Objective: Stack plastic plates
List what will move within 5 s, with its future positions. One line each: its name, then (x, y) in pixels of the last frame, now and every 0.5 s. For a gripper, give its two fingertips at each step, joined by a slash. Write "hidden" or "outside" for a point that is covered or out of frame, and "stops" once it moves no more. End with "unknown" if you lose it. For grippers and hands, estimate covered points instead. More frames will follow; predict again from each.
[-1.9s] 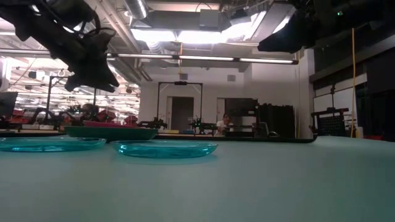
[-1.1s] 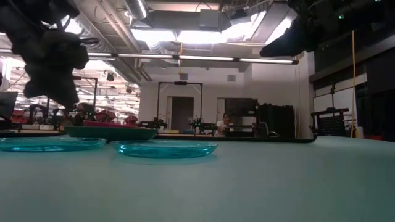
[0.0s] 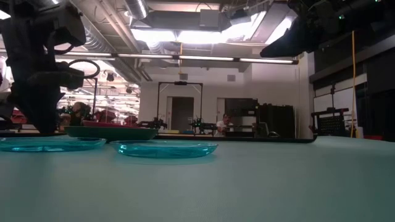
translucent blue plate: (49, 144) (49, 144) (49, 144) (49, 144) (49, 144) (47, 137) (63, 146) (98, 129) (134, 113) (142, 110) (131, 115)
translucent blue plate: (164, 149) (164, 149) (164, 149) (164, 149) (164, 149) (164, 149) (172, 149) (188, 150) (203, 150) (209, 150) (209, 150)
robot's left gripper: (47, 134)/(51, 134) (45, 135)/(49, 134) (41, 139)/(46, 138) (34, 145)/(38, 145) (35, 145)/(39, 145) (36, 145)/(37, 145) (56, 140)/(56, 140) (89, 127)/(89, 127) (108, 121)/(108, 121) (123, 103)/(123, 103) (107, 111)/(107, 111)

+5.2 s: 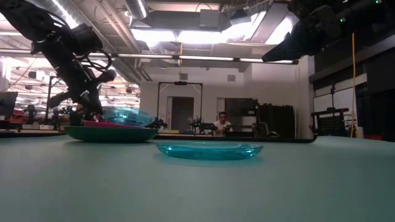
translucent blue plate: (127, 117) (122, 123) (121, 123) (123, 128) hidden hidden hidden hidden hidden hidden hidden
robot's left gripper: (102, 113)/(102, 113) (97, 120)/(97, 120) (95, 120)/(96, 120) (94, 121)/(97, 119) (101, 114)/(105, 112) (117, 92)/(119, 89) (127, 67)/(129, 63) (135, 66)/(137, 62) (138, 71)/(140, 67) stops
robot's right gripper: (267, 50)/(264, 53) (267, 51)/(264, 53) (267, 51)/(264, 53) (267, 51)/(264, 53) (272, 45)/(267, 49) (290, 30)/(279, 36) outside/(370, 85) outside outside outside outside

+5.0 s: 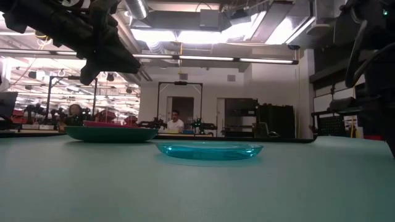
translucent blue plate: (209, 150) (209, 150) (209, 150) (209, 150) (205, 150) (200, 149) stops
translucent pink plate: hidden hidden hidden (365, 130) (293, 108) (226, 84) (217, 78) (216, 76) (216, 75) (215, 75) (210, 69)
robot's left gripper: (138, 71)/(140, 67) (138, 71)/(140, 67) (138, 71)/(140, 67) (142, 65)/(143, 60) (146, 54)/(148, 49) (163, 43)/(164, 38) (181, 40)/(183, 37) (191, 35)/(194, 33) (190, 39)/(193, 38) (188, 46)/(191, 45) (185, 58)/(188, 57)
robot's right gripper: outside outside outside (335, 104)/(335, 104) (270, 71)/(270, 71) (240, 56)/(240, 56) (237, 56)/(237, 56) (237, 54)/(237, 54) (237, 54)/(237, 54) (236, 54)/(236, 54) (232, 46)/(232, 46)

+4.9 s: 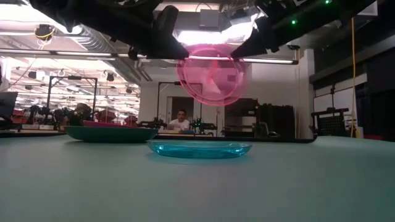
translucent pink plate: (212, 73) (210, 69) (212, 70) (212, 65) (213, 61) (196, 54) (170, 76) (145, 97) (126, 114) (119, 123) (118, 124)
robot's left gripper: (186, 56)/(189, 55) (185, 58)/(188, 57) (185, 58)/(188, 57) (186, 58)/(186, 58) (185, 51)/(185, 51) (170, 50)/(170, 50) (144, 73)/(144, 73) (116, 96)/(116, 96) (105, 108)/(105, 108) (103, 120)/(103, 120) (100, 121)/(105, 120)
robot's right gripper: (234, 50)/(234, 50) (231, 44)/(231, 44) (234, 50)/(234, 50) (233, 49)/(233, 49) (232, 44)/(234, 44) (252, 30)/(252, 31) (259, 38)/(257, 38) stops

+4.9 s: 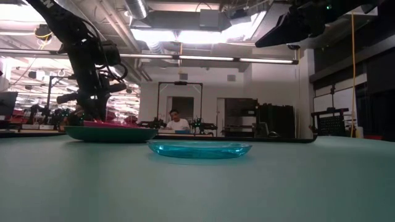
robot's left gripper: (101, 121)/(104, 121) (102, 120)/(106, 119) (111, 103)/(114, 101) (102, 88)/(105, 84) (63, 75)/(63, 69) outside outside outside outside outside outside
robot's right gripper: (259, 39)/(258, 39) (259, 39)/(258, 39) (260, 40)/(258, 40) (263, 45)/(261, 45) (263, 45)/(261, 45) (263, 45)/(261, 45) (263, 45)/(261, 45) (264, 47)/(262, 47) (266, 50)/(263, 49) stops

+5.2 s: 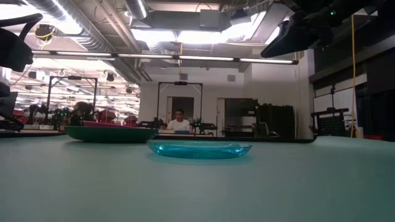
translucent pink plate: hidden hidden hidden (31, 144) (83, 131) (141, 103) (154, 105) (146, 109) (127, 118) stops
robot's left gripper: outside outside outside (19, 134)/(19, 134) (80, 109)/(80, 109) (121, 92)/(121, 92) (133, 96)/(133, 96) (124, 102)/(124, 102) (105, 110)/(105, 110) stops

